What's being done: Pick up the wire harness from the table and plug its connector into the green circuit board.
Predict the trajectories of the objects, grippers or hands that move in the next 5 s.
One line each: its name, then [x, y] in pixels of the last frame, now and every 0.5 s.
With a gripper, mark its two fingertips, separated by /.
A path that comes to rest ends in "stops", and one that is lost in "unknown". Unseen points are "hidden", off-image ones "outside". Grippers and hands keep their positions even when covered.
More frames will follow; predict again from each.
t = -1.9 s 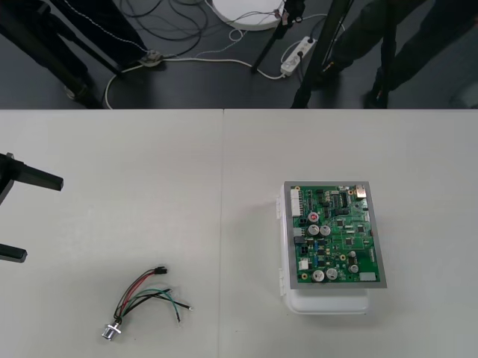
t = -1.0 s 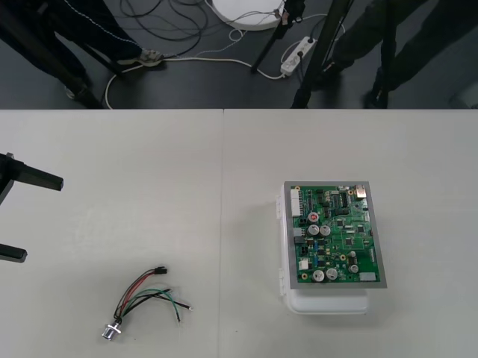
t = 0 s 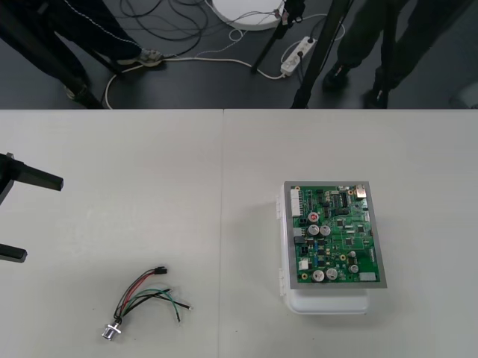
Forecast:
robot's left gripper: [20, 254]/[55, 192] [20, 254]/[55, 192] [22, 262]/[57, 200] [26, 284]/[63, 222] [63, 328]/[81, 268] [75, 343]/[75, 285] [84, 334]/[73, 279] outside/[64, 307] [96, 355]/[76, 309] [121, 348]/[96, 309] [137, 349]/[108, 316]
robot's right gripper: outside outside outside outside outside outside outside/[472, 196] [451, 270]/[440, 207] [430, 271]/[424, 208] [426, 272]/[420, 212] [431, 266]/[424, 205]

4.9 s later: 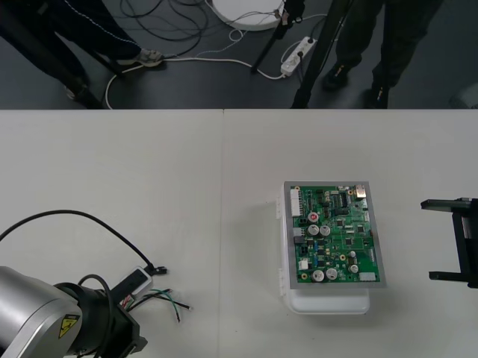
wire harness: [143, 302] [143, 302] [143, 302] [143, 302] [143, 302] [143, 302] [143, 302] [143, 302] [142, 299] [141, 298] [144, 288]
robot's left gripper: [134, 347]/[106, 313] [129, 348]/[98, 319] [120, 356]/[88, 328] [122, 356]/[91, 330] [125, 351]/[94, 326] [123, 354]/[92, 330] [129, 350]/[98, 327] [128, 348]/[96, 326] [123, 344]/[101, 329] [117, 341]/[106, 332] [115, 336]/[103, 328]
robot's right gripper: [430, 266]/[424, 205] [429, 266]/[422, 205] [418, 272]/[411, 212] [418, 276]/[410, 217] [419, 276]/[412, 218] [419, 285]/[411, 227] [434, 272]/[420, 213] [430, 271]/[417, 212] [424, 272]/[411, 213] stops

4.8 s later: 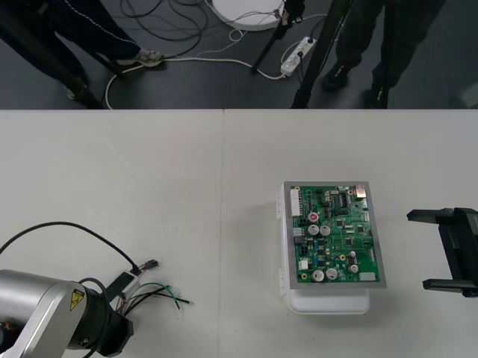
wire harness: [141, 298] [149, 275] [158, 248] [171, 205] [188, 165] [209, 126] [224, 109] [240, 106] [257, 104] [273, 103] [274, 99]
robot's left gripper: [117, 340]/[105, 332] [119, 323]/[107, 315] [133, 291]/[123, 282] [141, 250]/[132, 241] [155, 213]/[149, 200] [177, 174]/[171, 159] [191, 152]/[187, 133] [197, 123]/[194, 102] [215, 116]/[213, 93] [233, 120]/[233, 97] [235, 115]/[234, 91]
robot's right gripper: [423, 275]/[409, 215] [423, 277]/[409, 217] [423, 276]/[409, 216] [422, 275]/[410, 215] [420, 275]/[411, 214] [420, 275]/[411, 214] [420, 275]/[411, 214] [420, 274]/[411, 213] [419, 272]/[411, 211] [406, 263]/[397, 203] [421, 248]/[414, 183]

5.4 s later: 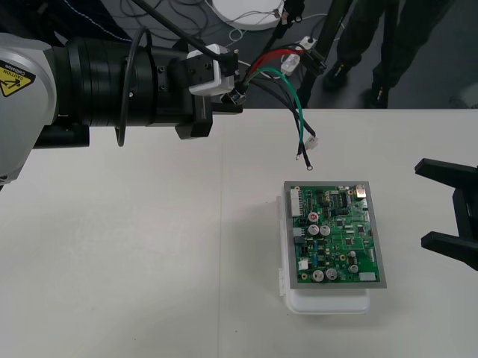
wire harness: [274, 96] [275, 89] [269, 89] [279, 88] [285, 86] [290, 84] stops
robot's left gripper: [236, 112]/[235, 88] [237, 106]/[235, 82] [232, 106]/[229, 83] [241, 104]/[237, 81] [247, 104]/[243, 82] [251, 103]/[247, 81] stops
robot's right gripper: [424, 231]/[418, 167] [404, 199]/[407, 143] [374, 158]/[397, 114] [377, 121]/[411, 93] [373, 87]/[408, 65] [326, 86]/[364, 63] [308, 84]/[349, 60] [312, 73]/[356, 43] [315, 60]/[359, 29] [316, 50]/[361, 20] [306, 58]/[349, 30]

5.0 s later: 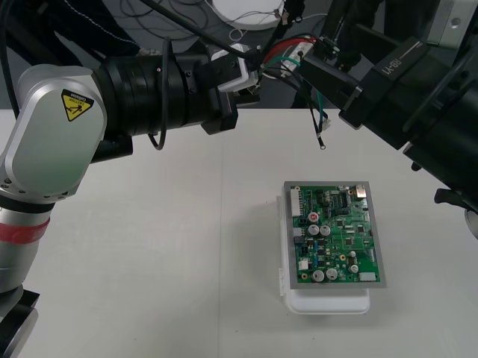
wire harness: [291, 83] [291, 82] [291, 81] [293, 86] [293, 90] [304, 92] [331, 108] [345, 130] [344, 151] [329, 161] [309, 164]
robot's left gripper: [253, 101]/[248, 79] [253, 100]/[248, 78] [253, 100]/[248, 78] [258, 117]/[245, 58] [265, 119]/[252, 58] [247, 131]/[232, 72] [218, 144]/[209, 87] [195, 160]/[194, 99] [200, 168]/[202, 100] [208, 166]/[211, 94] [210, 168]/[213, 97]
robot's right gripper: [306, 58]/[349, 30] [318, 50]/[338, 37] [323, 46]/[327, 43] [322, 47]/[326, 44] [319, 49]/[323, 45] [335, 58]/[338, 54] [376, 78]/[377, 72] [394, 110]/[394, 103] [394, 140]/[395, 132] [375, 156]/[375, 148] [345, 146]/[346, 137]

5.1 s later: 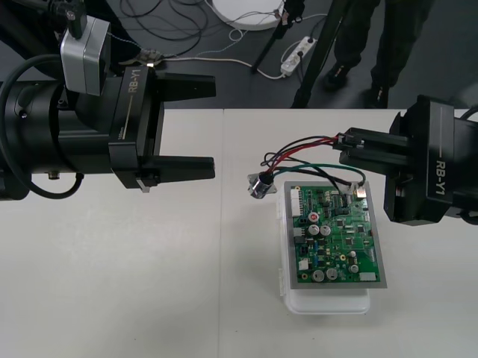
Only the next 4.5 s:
wire harness: [305, 164] [293, 163] [266, 156] [255, 152] [244, 148] [232, 145] [229, 146] [228, 152] [226, 155] [225, 156]
robot's left gripper: [211, 169]/[214, 96] [211, 170]/[214, 95] [211, 170]/[214, 95] [212, 169]/[214, 95] [219, 174]/[222, 99] [219, 174]/[223, 99] [220, 175]/[224, 100] [222, 175]/[225, 99] [224, 154]/[226, 111] [225, 134]/[225, 132]
robot's right gripper: [343, 147]/[344, 138] [322, 149]/[324, 141] [293, 142]/[294, 133] [273, 136]/[275, 127] [253, 136]/[255, 127] [244, 129]/[246, 121] [243, 129]/[245, 120] [239, 134]/[241, 126] stops

